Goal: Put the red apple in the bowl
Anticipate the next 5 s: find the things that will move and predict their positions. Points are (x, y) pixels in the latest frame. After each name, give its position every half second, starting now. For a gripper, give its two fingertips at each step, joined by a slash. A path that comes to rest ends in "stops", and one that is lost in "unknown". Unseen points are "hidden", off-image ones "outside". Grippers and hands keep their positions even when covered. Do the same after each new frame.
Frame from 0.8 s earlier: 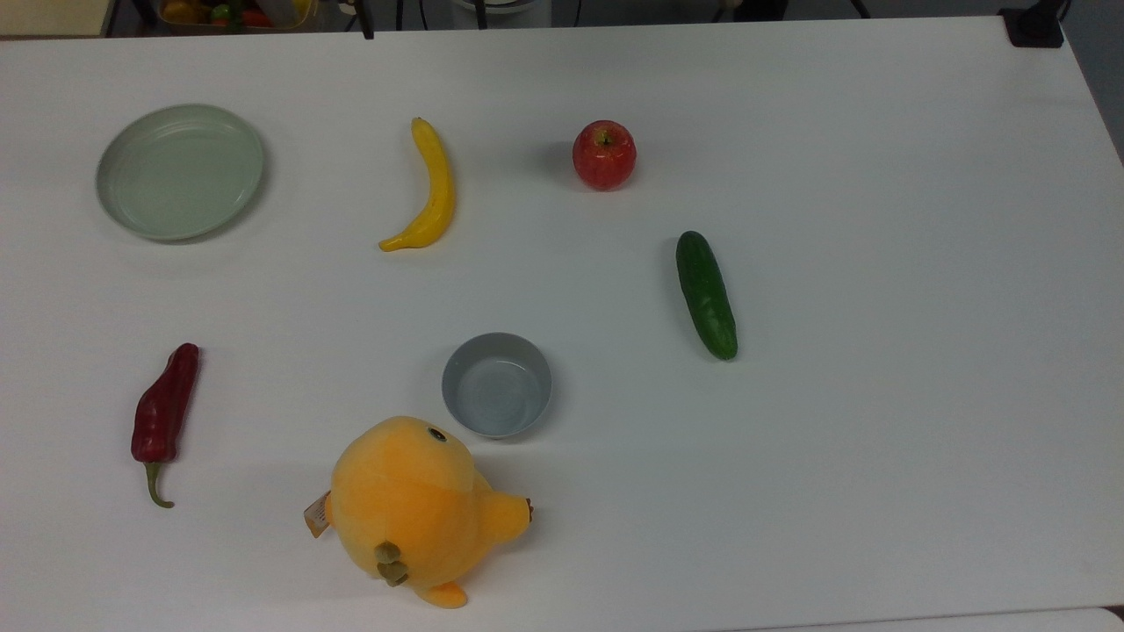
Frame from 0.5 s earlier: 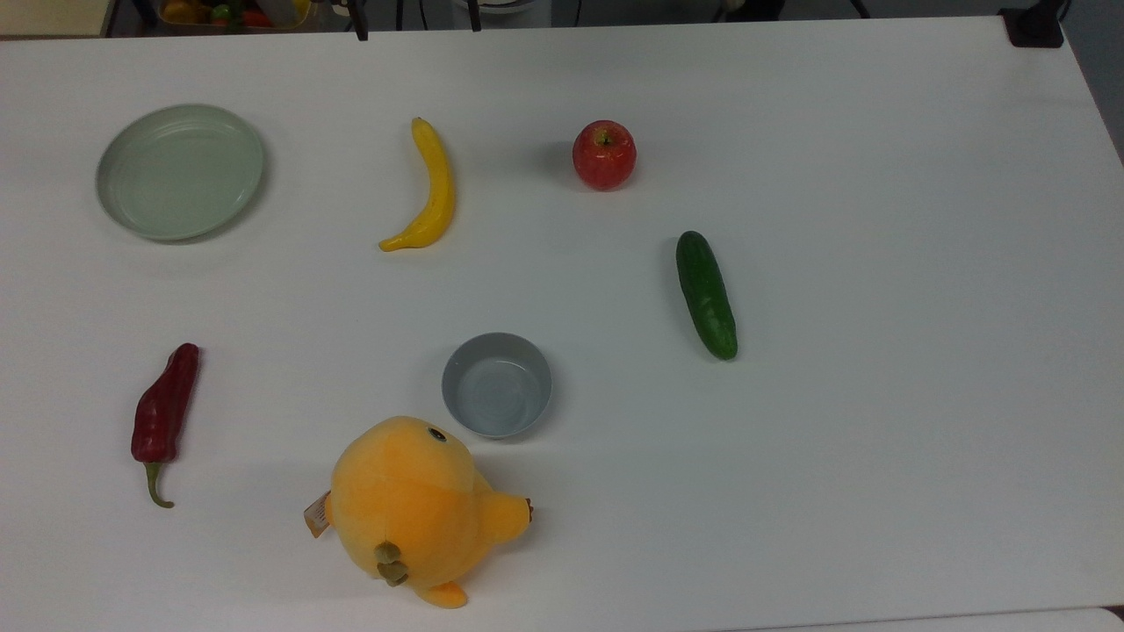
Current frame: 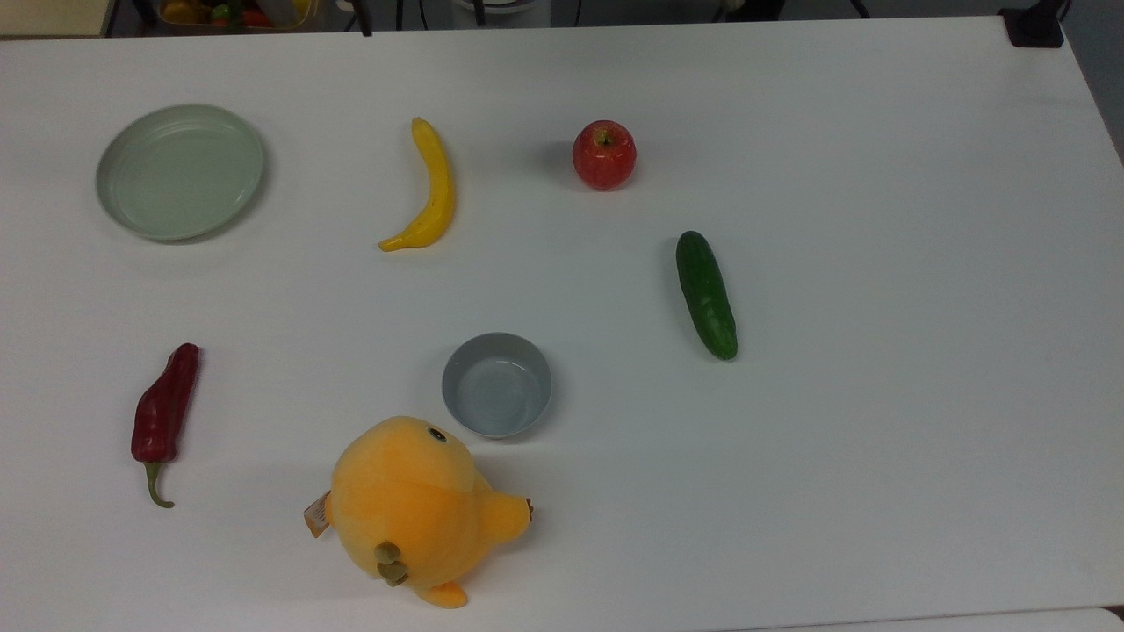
red apple: (604, 154) (604, 154) (604, 154) (604, 154) (604, 154) (602, 158) (602, 157) (550, 198) (527, 317) (519, 364) (511, 380)
robot gripper: (367, 35)/(481, 26) outside (590, 88)/(664, 56) (578, 124)/(648, 95) (573, 163)/(640, 135) (574, 172)/(632, 146) (573, 172)/(631, 146) (515, 212)/(585, 191) (492, 328)/(564, 312) (483, 375)/(555, 358) (471, 387)/(550, 370)

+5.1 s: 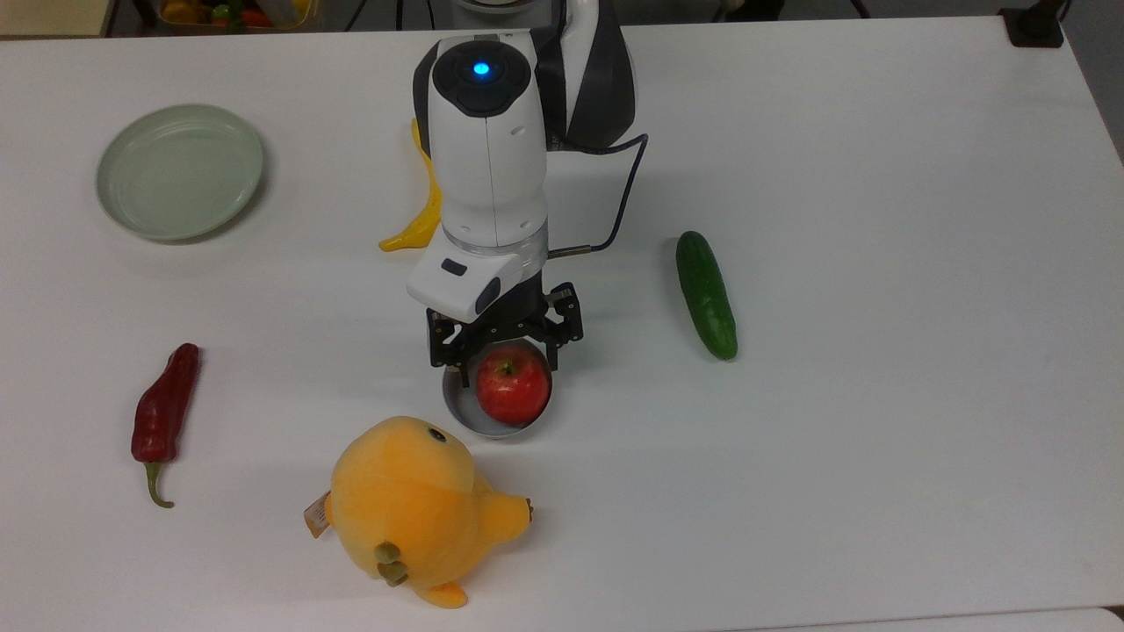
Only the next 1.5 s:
robot gripper: (465, 386)/(553, 369) (447, 328)/(548, 312) (420, 79)/(537, 81) outside

